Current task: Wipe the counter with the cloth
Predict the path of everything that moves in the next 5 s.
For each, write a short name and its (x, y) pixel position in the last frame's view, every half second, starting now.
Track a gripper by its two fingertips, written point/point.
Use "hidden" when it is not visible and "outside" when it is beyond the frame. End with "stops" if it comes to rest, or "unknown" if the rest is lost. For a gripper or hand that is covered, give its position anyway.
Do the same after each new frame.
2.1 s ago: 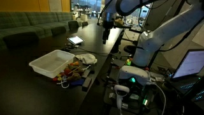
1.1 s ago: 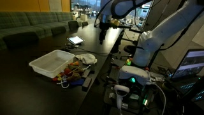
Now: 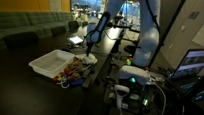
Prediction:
white cloth: (87, 59) (87, 59) (87, 58) (90, 58) (94, 57) (97, 59) (98, 62) (96, 64) (94, 66) (93, 69) (91, 71)
blue eraser: (77, 82) (77, 82) (77, 82) (77, 82) (77, 82) (77, 82) (77, 82) (77, 83) (76, 85) (75, 86) (72, 89)
gray eraser: (86, 74) (86, 74) (86, 74) (86, 74) (86, 74) (86, 74) (86, 74) (85, 75) (85, 77) (84, 79) (82, 84)
black eraser: (92, 69) (92, 69) (92, 69) (92, 69) (92, 69) (92, 69) (92, 69) (92, 71) (91, 73) (90, 75) (88, 78)
gripper: (89, 52)/(88, 56) (89, 57)/(87, 61) (88, 59)/(87, 62) (89, 60)/(88, 61) (95, 59)/(95, 59) (99, 61)/(99, 61) (101, 64)/(101, 64) (97, 67)/(97, 67) (95, 70)/(95, 71) (93, 71)/(93, 71) (91, 74)/(91, 74)

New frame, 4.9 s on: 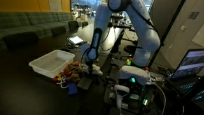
white cloth: (91, 70) (90, 73) (89, 73) (92, 71) (96, 71) (97, 76) (95, 80) (93, 85) (87, 90) (80, 95) (78, 93)
blue eraser: (72, 88) (70, 90) (70, 90) (70, 90) (70, 90) (70, 90) (70, 90) (68, 91) (63, 92) (55, 93) (52, 93)
gray eraser: (87, 85) (86, 90) (86, 90) (86, 90) (86, 90) (86, 90) (85, 92) (82, 96) (76, 103) (71, 106) (70, 107)
gray eraser: (82, 82) (80, 89) (79, 90) (79, 90) (79, 90) (79, 90) (78, 91) (76, 94) (66, 99) (56, 104) (54, 106)
black eraser: (89, 77) (85, 81) (85, 81) (85, 80) (85, 80) (85, 80) (83, 81) (79, 83) (74, 88) (66, 91) (64, 92)
brown plush toy: (73, 78) (71, 79) (70, 80) (70, 80) (70, 80) (70, 80) (70, 80) (69, 80) (66, 81) (62, 82) (61, 82)
red and green plush toy: (69, 70) (67, 72) (66, 72) (66, 72) (66, 72) (66, 72) (66, 72) (65, 72) (65, 72) (63, 72) (63, 73)
wooden pencil: (73, 71) (71, 72) (70, 73) (70, 73) (70, 73) (70, 73) (70, 73) (70, 73) (68, 73) hidden (66, 75)
white cord: (63, 83) (61, 85) (60, 85) (60, 85) (60, 85) (60, 85) (60, 85) (60, 85) (57, 86) (52, 85) (51, 85)
gripper: (92, 73)/(92, 73) (89, 77)/(89, 77) (88, 75)/(88, 75) (94, 71)/(94, 71) (99, 73)/(99, 73) (101, 78)/(101, 78) (98, 82)/(98, 82) (93, 88)/(93, 88) (86, 94)/(86, 94) (74, 100)/(74, 100) (70, 98)/(70, 98)

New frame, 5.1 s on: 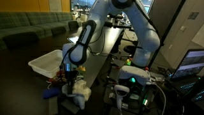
white cloth: (78, 92) (81, 80) (84, 68) (85, 58) (86, 57) (88, 62) (89, 65) (87, 71) (85, 77) (83, 82) (79, 86)
blue eraser: (51, 93) (51, 93) (51, 93) (51, 93) (51, 93) (51, 93) (51, 93) (51, 93) (50, 94) (48, 95) (42, 98)
black eraser: (63, 92) (63, 92) (63, 92) (63, 92) (63, 92) (63, 92) (63, 92) (63, 92) (63, 93) (62, 93) (60, 95)
green and white marker: hidden hidden hidden (79, 80) (80, 81) (80, 81) (78, 81) (76, 84) (74, 87) (72, 90) (69, 96)
brown plush toy: (61, 81) (61, 81) (62, 81) (63, 80) (63, 80) (63, 80) (63, 81) (61, 81) (60, 82) (57, 83) (53, 84)
red and green plush toy: (63, 73) (63, 73) (63, 73) (63, 73) (63, 73) (63, 73) (63, 73) (62, 73) (61, 73) (60, 74) (57, 75)
wooden pencil: (66, 75) (66, 75) (67, 74) (68, 74) (68, 74) (68, 74) (67, 74) (66, 75) (65, 75) (63, 76) (59, 78)
white cord: (50, 85) (50, 85) (50, 85) (50, 85) (50, 85) (50, 85) (50, 85) (49, 86) (48, 86) (45, 87) (41, 88)
gripper: (71, 94)/(71, 94) (80, 75)/(80, 75) (85, 60)/(85, 60) (86, 49)/(86, 49) (87, 51)/(87, 51) (89, 61)/(89, 61) (92, 66)/(92, 66) (94, 71)/(94, 71) (90, 80)/(90, 80) (84, 87)/(84, 87) (78, 94)/(78, 94)

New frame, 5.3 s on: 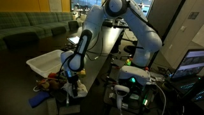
white cloth: (76, 89) (81, 81) (86, 74) (88, 67) (88, 61) (85, 61) (82, 62) (80, 65) (76, 71) (72, 78) (66, 84)
blue eraser: (39, 99) (39, 99) (39, 99) (39, 99) (39, 99) (39, 99) (39, 99) (39, 99) (39, 99) (33, 103) (26, 107)
black eraser: (58, 96) (58, 96) (58, 96) (58, 96) (58, 96) (58, 96) (58, 96) (58, 96) (58, 96) (56, 97) (52, 100)
brown plush toy: (50, 85) (51, 85) (51, 85) (51, 85) (51, 85) (51, 85) (51, 85) (51, 85) (51, 85) (45, 88) (35, 92)
red and green plush toy: (55, 76) (54, 77) (54, 77) (54, 77) (54, 77) (54, 77) (54, 77) (54, 77) (53, 77) (50, 78) (43, 82)
orange toy: hidden hidden (74, 65) (74, 65) (74, 65) (74, 65) (72, 65) (69, 66) (66, 68) hidden hidden
wooden pencil: (56, 79) (56, 79) (56, 79) (56, 79) (56, 79) (56, 79) (56, 79) (56, 79) (56, 79) (51, 82) (43, 85)
white cord: (38, 88) (37, 89) (36, 89) (36, 89) (36, 89) (36, 89) (36, 89) (36, 89) (36, 89) (32, 89) (25, 89)
gripper: (77, 95)/(77, 95) (81, 83)/(81, 83) (91, 76)/(91, 76) (94, 67)/(94, 67) (93, 62)/(93, 62) (88, 60)/(88, 61) (83, 65)/(83, 65) (79, 69)/(79, 69) (74, 75)/(74, 75) (70, 83)/(70, 83) (63, 88)/(63, 88)

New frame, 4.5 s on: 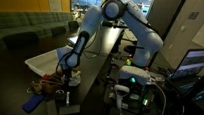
white cloth: (71, 79) (65, 84) (61, 89) (64, 84) (73, 74) (80, 69) (81, 67) (81, 64) (79, 64) (76, 66) (71, 72)
blue eraser: (33, 103) (25, 107) (23, 108) stops
gray eraser: (52, 108) (50, 110) (49, 112) stops
black eraser: (56, 97) (52, 100) (50, 103) stops
green and white marker: (68, 99) (68, 99) (66, 103) stops
brown plush toy: (44, 88) (35, 92) (30, 94) stops
red and green plush toy: (50, 79) (43, 82) (41, 85) stops
orange toy: hidden hidden hidden hidden hidden (71, 64) (71, 64) (71, 64) (69, 65) (65, 68) (60, 71)
wooden pencil: (51, 82) (42, 86) (37, 88) stops
white cord: (31, 89) (24, 89) stops
gripper: (70, 83)/(70, 83) (62, 89)/(62, 89) (58, 95)/(58, 95) (61, 87)/(61, 87) (72, 77)/(72, 77) (80, 72)/(80, 72) (83, 68)/(83, 68) (81, 65)/(81, 65) (76, 65)/(76, 65) (72, 69)/(72, 69) (66, 75)/(66, 75)

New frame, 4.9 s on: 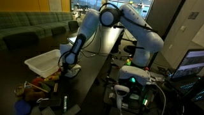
white cloth: (71, 71) (66, 77) (62, 82) (61, 84) (68, 80) (75, 73) (75, 69) (71, 69) (67, 74) (61, 80) (57, 87)
blue eraser: (23, 108) (22, 108) (19, 111) (18, 113) stops
brown plush toy: (30, 94) (28, 95) (19, 100) (15, 102) (15, 102) (15, 102) (15, 102) (15, 102) (14, 103) (13, 104) (12, 104)
red and green plush toy: (41, 84) (39, 84) (31, 87) (27, 89) (27, 89) (27, 89) (27, 89) (27, 89) (27, 89) (26, 89) (25, 89)
orange toy: (60, 71) hidden hidden hidden (56, 73) (56, 73) (56, 73) (55, 73) (50, 76) (42, 81) (39, 83)
wooden pencil: (37, 88) (35, 88) (26, 92) (23, 93) (23, 93) (23, 93) (23, 93) (23, 93) (22, 94) (19, 94) (18, 94)
white cord: (23, 88) (22, 88) (15, 89) (13, 90) (13, 90) (13, 90) (13, 90) (13, 90) (12, 90) stops
gripper: (67, 74)/(67, 74) (61, 81)/(61, 81) (57, 87)/(57, 87) (56, 90)/(56, 90) (63, 84)/(63, 84) (72, 77)/(72, 77) (71, 72)/(71, 72) (67, 72)/(67, 72) (62, 75)/(62, 75) (55, 84)/(55, 84) (49, 92)/(49, 92)

